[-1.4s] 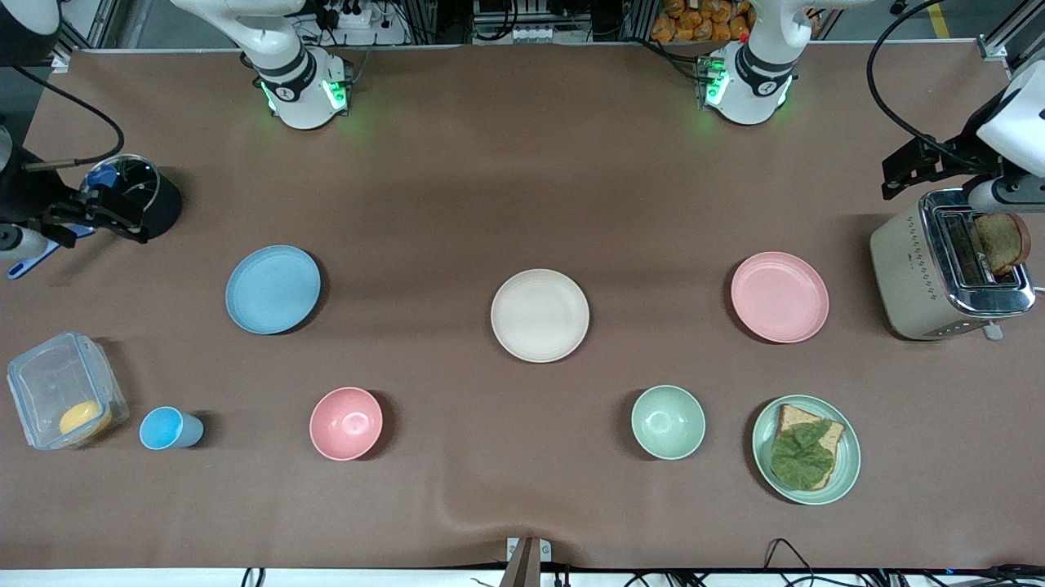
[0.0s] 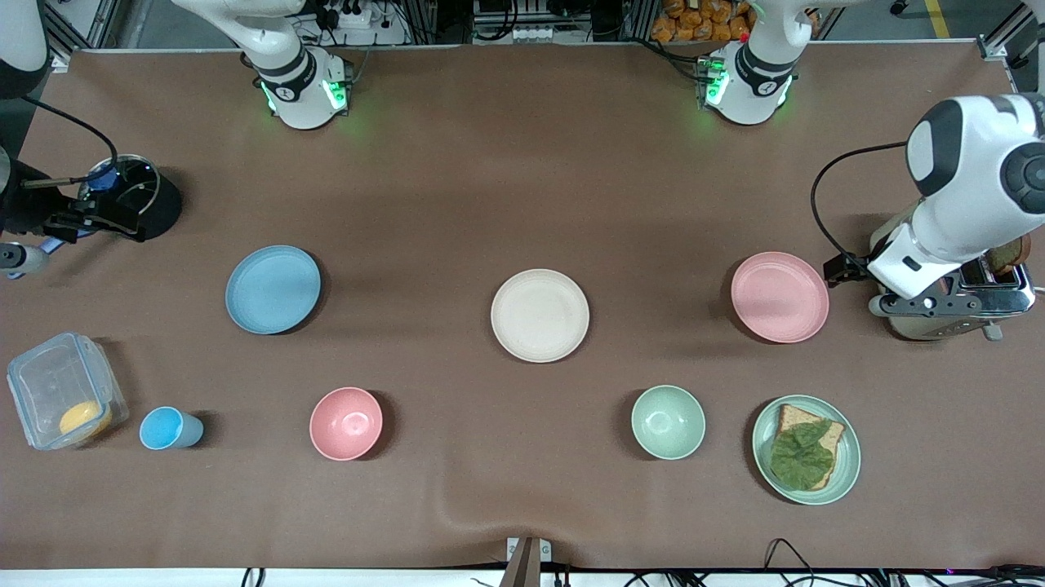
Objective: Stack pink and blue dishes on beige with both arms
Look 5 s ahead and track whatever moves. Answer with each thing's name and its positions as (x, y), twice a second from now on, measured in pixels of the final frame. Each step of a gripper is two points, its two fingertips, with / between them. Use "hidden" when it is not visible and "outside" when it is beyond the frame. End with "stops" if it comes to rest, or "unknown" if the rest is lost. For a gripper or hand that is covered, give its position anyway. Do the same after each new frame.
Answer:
pink plate: (779, 297) (779, 297) (779, 297) (779, 297) (782, 301) (715, 306) (644, 311) (559, 304) (539, 313) stops
blue plate: (273, 289) (273, 289) (273, 289) (273, 289) (273, 289) (273, 289) (273, 289) (273, 289) (278, 290) (281, 277) (294, 271)
robot's left gripper: (832, 285)/(887, 286) (830, 299)/(877, 300) (814, 302)/(857, 302) (816, 303)/(846, 303) (821, 304)/(827, 304) (796, 313)/(798, 313) (706, 315)/(708, 315) (601, 295)/(603, 295) (582, 305)/(584, 305) stops
robot's right gripper: (79, 238)/(141, 236) (87, 242)/(148, 239) (89, 244)/(150, 241) (118, 248)/(174, 245) (136, 260)/(189, 258) (147, 282)/(190, 281) (202, 289)/(235, 289) (210, 290)/(235, 289) (235, 285)/(237, 285) (240, 272)/(241, 272) (254, 269)/(255, 269)

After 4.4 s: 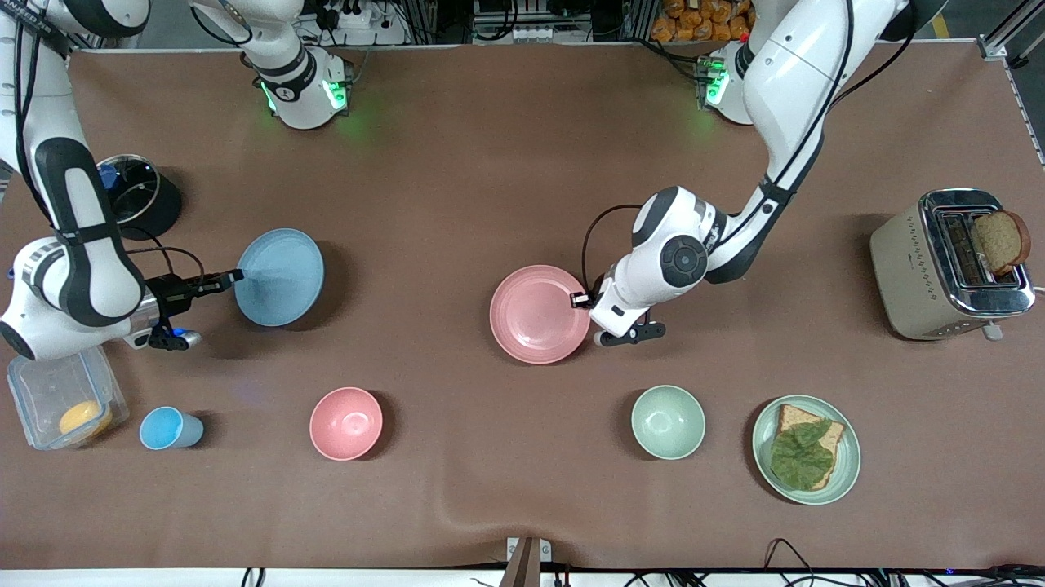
blue plate: (279, 277) (293, 272) (307, 274) (323, 280) (384, 289) (465, 298) (536, 307) stops
robot's left gripper: (582, 306)/(584, 305) (580, 305)/(582, 304) (569, 306)/(589, 303) (584, 322)/(627, 314) (678, 305)/(733, 298) (785, 266)/(850, 264) (827, 250)/(897, 249) (848, 235)/(920, 237) (877, 237)/(951, 237) (868, 232)/(939, 234) (869, 225)/(940, 227)
robot's right gripper: (240, 273)/(240, 273) (253, 268)/(254, 268) (266, 274)/(266, 274) (271, 278)/(271, 278) (358, 284)/(359, 284) (457, 294)/(458, 294) (490, 299)/(491, 299) (488, 301)/(506, 301) (408, 326)/(454, 323) (305, 326)/(365, 322) (92, 268)/(162, 268)

